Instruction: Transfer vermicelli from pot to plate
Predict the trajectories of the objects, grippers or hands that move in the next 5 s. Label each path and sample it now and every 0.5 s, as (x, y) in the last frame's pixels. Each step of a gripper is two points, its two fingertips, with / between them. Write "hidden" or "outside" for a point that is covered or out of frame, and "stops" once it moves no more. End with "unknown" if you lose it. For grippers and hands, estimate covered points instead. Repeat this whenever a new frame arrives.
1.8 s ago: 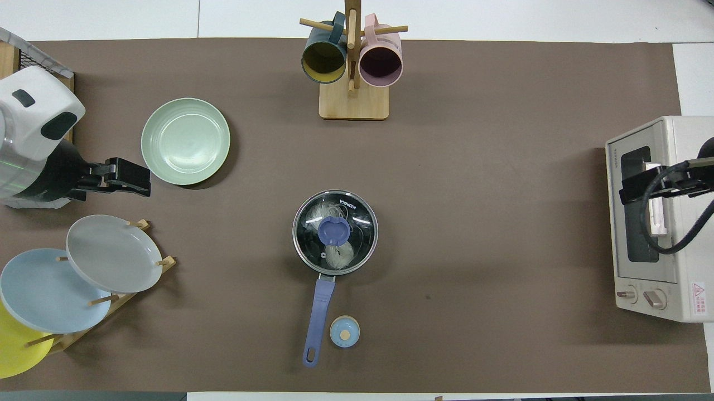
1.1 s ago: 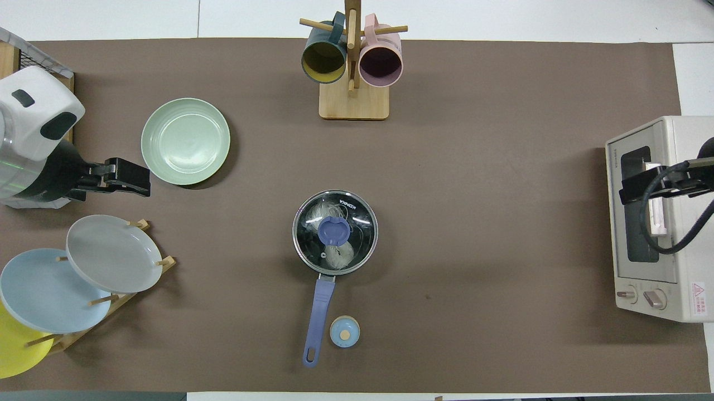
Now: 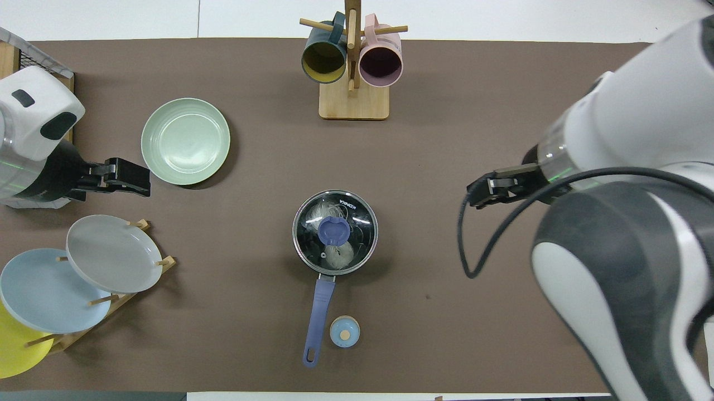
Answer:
glass lid with blue knob: (335, 232) (335, 232) (335, 232) (335, 232) hidden hidden hidden hidden (448, 175) (512, 163) (516, 173)
robot's left gripper: (140, 186)/(78, 191) (140, 186)/(78, 191) (140, 186)/(78, 191) (140, 186)/(78, 191) (137, 185)/(75, 190) (135, 184)/(73, 189) (135, 184)/(73, 189) (136, 180)/(74, 185) (221, 188)/(163, 191) (333, 201)/(288, 205) (342, 209)/(300, 212)
robot's right gripper: (537, 195)/(479, 202) (407, 190)/(354, 193) (371, 206)/(322, 210) (352, 225)/(306, 230) (357, 228)/(312, 234) (352, 230)/(317, 234) (348, 230)/(321, 233) (370, 213)/(342, 216) (460, 173)/(431, 179) (530, 158)/(504, 165) (524, 172)/(500, 179)

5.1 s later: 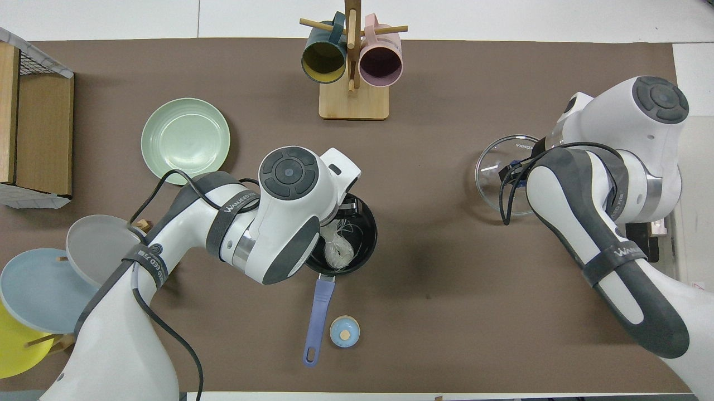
glass lid with blue knob: (515, 175) (511, 186) (507, 189) stops
white vermicelli bundle: (332, 234) (332, 234) (332, 234) (332, 235) (288, 204) (208, 159) (182, 148) stops
robot's left gripper: (343, 211)/(301, 214) (345, 218)/(305, 220) (331, 219)/(319, 220) (331, 212)/(326, 212) (285, 179)/(279, 180) (180, 129)/(174, 131) (164, 117)/(159, 118) (172, 126)/(167, 127) (180, 129)/(161, 129) (150, 119)/(101, 124) (106, 155)/(44, 159)
robot's right gripper: (526, 173)/(502, 180) (522, 184)/(500, 191) (533, 173)/(497, 185) (586, 157)/(543, 169) (651, 184)/(595, 194) (664, 190)/(608, 197) (681, 187)/(623, 192) (694, 186)/(633, 189) stops

